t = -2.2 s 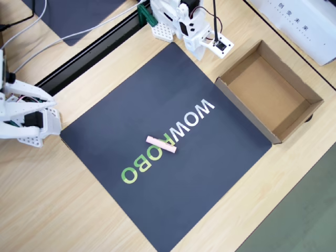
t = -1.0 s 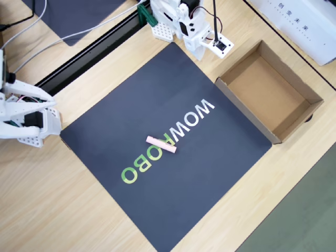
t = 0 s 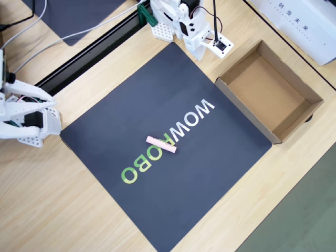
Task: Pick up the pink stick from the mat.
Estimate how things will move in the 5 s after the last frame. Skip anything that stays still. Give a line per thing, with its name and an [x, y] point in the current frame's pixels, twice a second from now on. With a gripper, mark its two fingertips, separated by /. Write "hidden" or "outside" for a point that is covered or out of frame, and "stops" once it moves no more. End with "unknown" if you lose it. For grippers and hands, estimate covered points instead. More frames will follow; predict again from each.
gripper: [199, 59]/[199, 59] [199, 58]/[199, 58] [200, 58]/[200, 58] [203, 60]/[203, 60] [198, 75]/[198, 75] [185, 101]/[185, 101] [171, 128]/[171, 128] [159, 142]/[166, 134] [157, 148]/[165, 138] [158, 151]/[161, 147] [158, 150]/[161, 147]

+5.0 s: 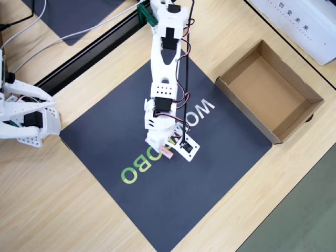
pink stick: [159, 148] [179, 135] [202, 119] [233, 93] [258, 73] [256, 80] [254, 86] stops
gripper: [158, 150]/[161, 147] [170, 140]/[174, 136] [201, 123]/[206, 120] [241, 92]/[246, 90] [259, 78]/[264, 74] [258, 84]/[262, 80] [258, 83]/[275, 69] [254, 80]/[254, 79] [250, 68]/[250, 68] [236, 55]/[236, 55] [215, 56]/[215, 56]

